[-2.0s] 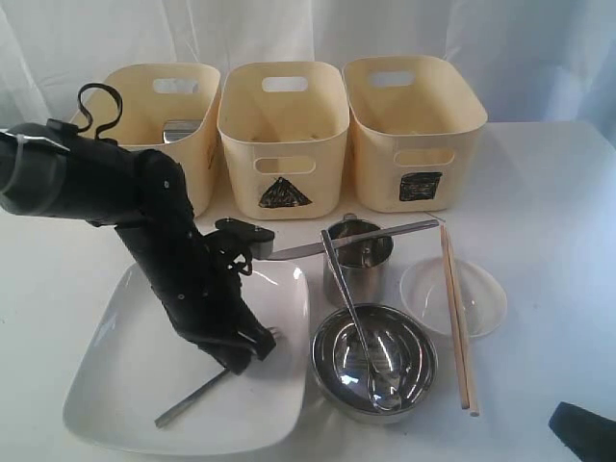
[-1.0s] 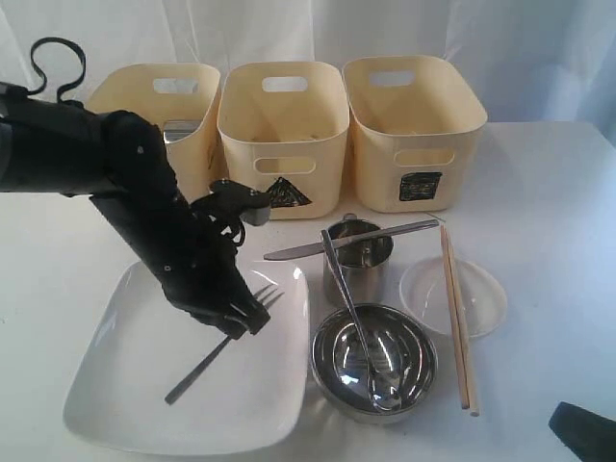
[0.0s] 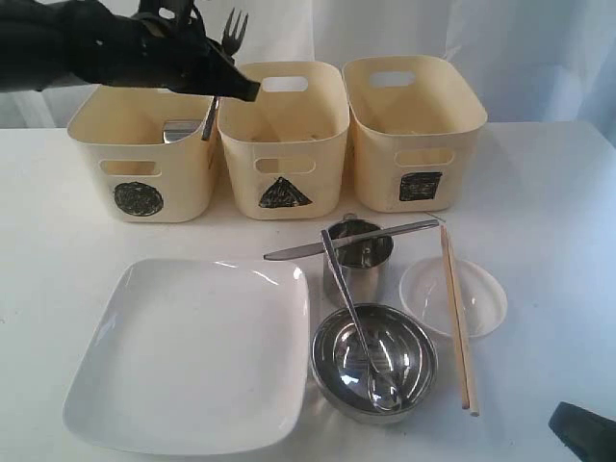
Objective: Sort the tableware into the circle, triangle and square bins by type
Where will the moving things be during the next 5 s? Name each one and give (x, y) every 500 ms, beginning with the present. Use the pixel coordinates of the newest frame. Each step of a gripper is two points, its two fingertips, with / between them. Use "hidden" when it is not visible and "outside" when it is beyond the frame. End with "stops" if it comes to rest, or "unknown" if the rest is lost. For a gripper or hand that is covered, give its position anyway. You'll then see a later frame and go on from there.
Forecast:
metal fork: (222, 75) (240, 59) (261, 121) (282, 155) stops
robot's left gripper: (234, 68)/(241, 71) (250, 35)/(258, 36) (256, 94)/(272, 95) (229, 81)/(267, 87) (194, 154)/(232, 163) (259, 213)/(294, 211) (293, 248)/(327, 235) (324, 282)/(366, 264) (328, 293)/(370, 277) (337, 294)/(381, 280) (335, 302)/(379, 288)

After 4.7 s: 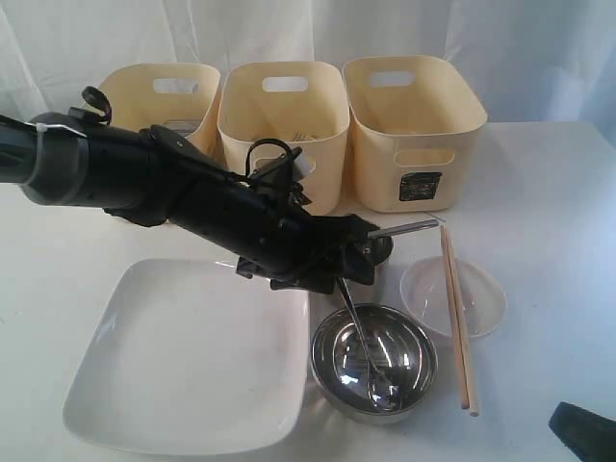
long metal spoon: (361, 322) (362, 323) (353, 317) (355, 309) (357, 233) (323, 176) (288, 120) (254, 64) (279, 127) (294, 166) (294, 166)
robot's left gripper: (336, 293)/(380, 279) (342, 309)/(385, 295) (361, 302)/(369, 299) (363, 289)/(372, 286) (365, 208)/(373, 206) (289, 29)/(298, 31) (254, 31)/(262, 31) (265, 55)/(273, 55) (254, 56)/(288, 57) (259, 34)/(291, 35) (256, 129)/(283, 142)

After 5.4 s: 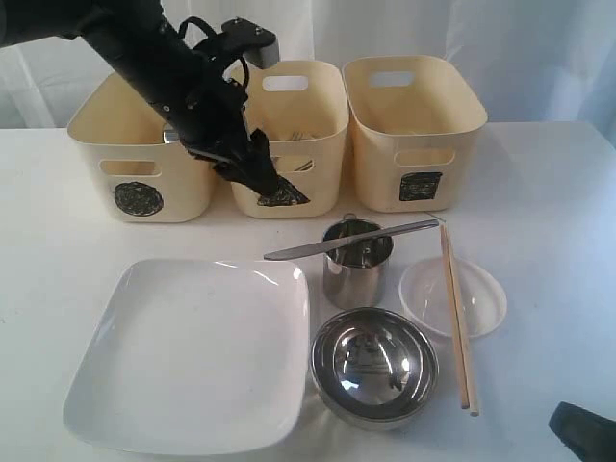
metal table knife: (351, 240) (351, 240) (351, 240) (351, 240) (351, 240) (351, 236) (352, 220) (351, 188) (327, 129) (304, 69) (298, 47)
robot's left gripper: (251, 172)/(280, 197) (288, 211)/(303, 256) (293, 223)/(306, 272) (299, 227)/(313, 276) (300, 235)/(315, 283) (305, 251)/(310, 267) (306, 248)/(311, 264) (309, 205)/(315, 222) (300, 96)/(311, 113) (260, 84)/(274, 96) (270, 88)/(284, 100)

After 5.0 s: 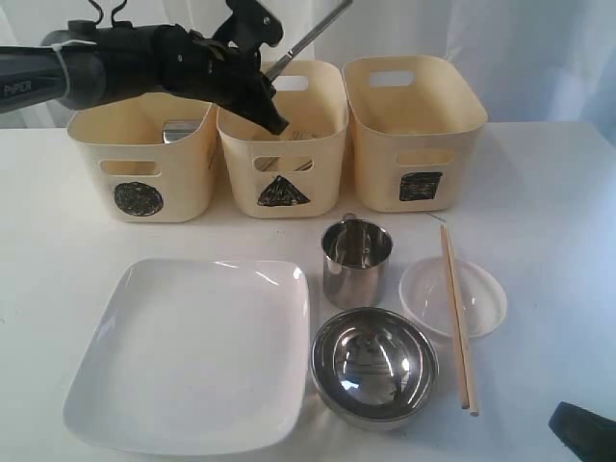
metal table knife: (298, 47) (278, 127) (295, 160) hidden hidden hidden hidden hidden hidden (295, 160) (295, 160)
steel mug: (357, 262) (357, 262) (357, 262) (357, 262) (357, 262) (357, 262) (357, 262) (358, 263) (359, 251) (326, 138) (252, 83)
robot's left gripper: (270, 88)/(284, 100) (250, 83)/(278, 101) (249, 70)/(280, 89) (268, 139)/(298, 153) (301, 192)/(339, 202) (306, 221)/(344, 231) (312, 236)/(351, 245) (339, 253)/(352, 257) (345, 240)/(350, 242) (317, 109)/(323, 112) (224, 52)/(231, 56)

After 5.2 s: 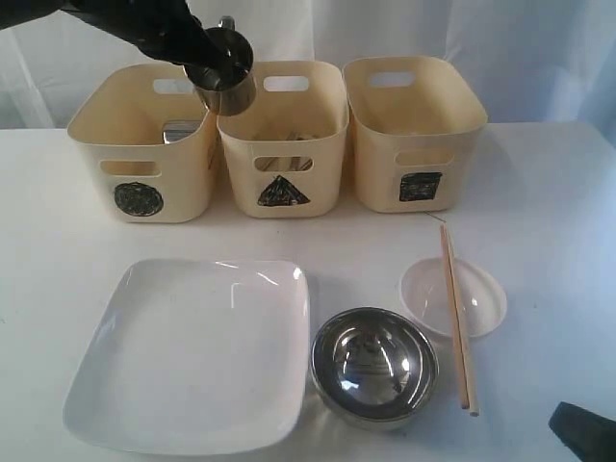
steel mug: (220, 69) (210, 73) (206, 77) (183, 82) (183, 82) (180, 86) (167, 89) (154, 92) (151, 104) (145, 148) (142, 166)
robot's left gripper: (207, 52)/(214, 55) (197, 54)/(203, 57) (194, 59)/(200, 62) (167, 60)/(174, 64) (164, 62)/(171, 66) (163, 58)/(170, 62) (158, 45)/(165, 50) (122, 47)/(129, 51) (133, 87)/(141, 91) (116, 86)/(153, 104) (176, 144)/(212, 159)

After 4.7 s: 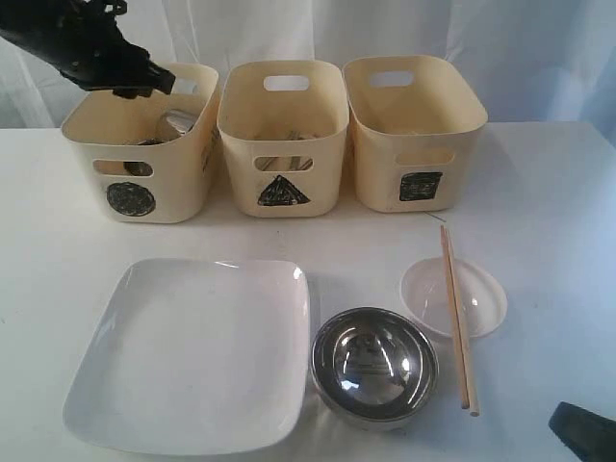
steel bowl: (374, 368) (374, 368) (374, 368) (374, 368) (373, 370) (341, 332) (266, 229) (190, 127) (157, 86) (152, 86) (147, 93)
robot's left gripper: (121, 80)/(161, 92) (222, 177)/(258, 192) (242, 236)/(294, 249) (301, 328)/(352, 349) (324, 347)/(347, 357) (331, 345)/(339, 349) (264, 200)/(272, 205) (143, 93)/(153, 96) (87, 54)/(97, 54) (99, 74)/(108, 74) (111, 92)/(120, 92)

